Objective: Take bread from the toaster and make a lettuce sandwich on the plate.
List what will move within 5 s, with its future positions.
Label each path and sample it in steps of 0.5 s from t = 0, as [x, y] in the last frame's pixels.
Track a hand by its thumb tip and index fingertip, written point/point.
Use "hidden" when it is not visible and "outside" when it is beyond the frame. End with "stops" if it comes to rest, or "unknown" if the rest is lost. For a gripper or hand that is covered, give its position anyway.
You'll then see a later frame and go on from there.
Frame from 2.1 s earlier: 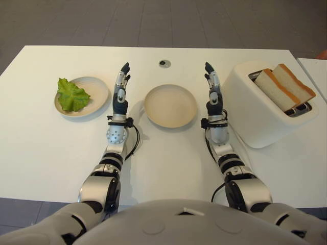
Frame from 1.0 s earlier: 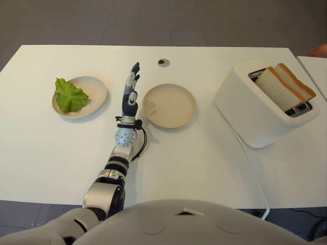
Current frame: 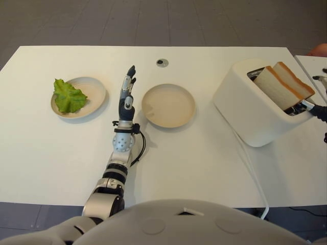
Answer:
white bread slice: [290, 89] [296, 76] [263, 78] [200, 92] [177, 125] [176, 144] stops
green lettuce leaf: [71, 96] [71, 96] [71, 96] [71, 96] [71, 96] [71, 96] [72, 94] [73, 92] [100, 82] [149, 106] [178, 134]
round beige plate: [170, 106] [170, 106] [170, 106] [170, 106] [175, 129] [176, 145] stops
left robot hand: [129, 99]/[134, 66] [129, 100]/[135, 67] [129, 97]/[134, 66] [130, 92]/[132, 64] [135, 92]/[137, 64] [132, 95]/[124, 58] [111, 98]/[99, 66] [81, 100]/[76, 86] [99, 87]/[95, 77] [146, 112]/[146, 100] [169, 144]/[174, 132]
right robot hand: [301, 102]/[313, 78] [312, 79]/[318, 65] [278, 71]/[282, 62] [208, 81]/[214, 74] [185, 112]/[190, 103] [199, 129]/[193, 101] [203, 131]/[189, 93] [198, 137]/[182, 99] [199, 133]/[184, 94] [212, 120]/[198, 79] [219, 112]/[205, 71]

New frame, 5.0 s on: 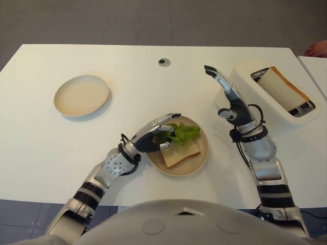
white bread slice: [176, 144] [171, 139] [167, 135] [167, 135] [167, 135] [167, 135] [167, 135] [168, 136] [173, 136] [170, 127] [173, 112]
white bread slice: [281, 91] [281, 91] [281, 91] [278, 71] [273, 39] [183, 112] [169, 121] [168, 129] [173, 131] [170, 121] [173, 105]
green lettuce leaf: [178, 134] [175, 136] [170, 133] [170, 133] [170, 133] [170, 133] [170, 133] [169, 136] [173, 137] [171, 130] [174, 113]
round beige plate: [177, 145] [172, 139] [168, 135] [168, 135] [168, 135] [168, 135] [168, 135] [168, 135] [172, 135] [170, 127] [173, 111]
left robot hand: [169, 144]/[174, 132] [167, 154]/[176, 129] [157, 145]/[167, 111] [149, 133]/[157, 97] [143, 124]/[147, 90] [115, 106]/[115, 69] [132, 114]/[133, 78] [162, 160]/[174, 128] [170, 155]/[177, 139] [159, 146]/[176, 118] [158, 130]/[168, 111]
right robot hand: [219, 112]/[205, 71] [278, 90]/[292, 55] [288, 96]/[308, 71] [289, 79]/[302, 70] [298, 43]/[307, 41] [195, 106]/[202, 99] [180, 116]/[188, 108] [177, 124]/[183, 115] [207, 109]/[210, 86] [200, 139]/[196, 135] [185, 132]/[183, 126]

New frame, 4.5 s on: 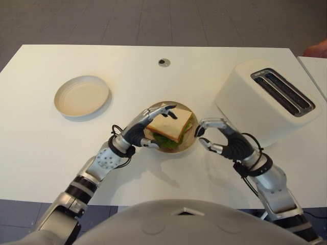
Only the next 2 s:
white bread slice: [170, 127] [173, 112] [177, 96] [177, 93] [177, 93]
white bread slice: [170, 121] [173, 105] [176, 89] [176, 85] [176, 85]
green lettuce leaf: [171, 130] [174, 113] [177, 96] [178, 92] [178, 92]
round beige plate: [170, 127] [173, 111] [177, 94] [178, 91] [178, 91]
left robot hand: [159, 146]/[176, 118] [158, 130]/[168, 111] [157, 114]/[160, 105] [145, 104]/[147, 86] [130, 95]/[134, 65]
right robot hand: [200, 139]/[196, 135] [185, 132]/[183, 126] [171, 125]/[171, 117] [189, 113]/[187, 93] [216, 99]/[210, 66]

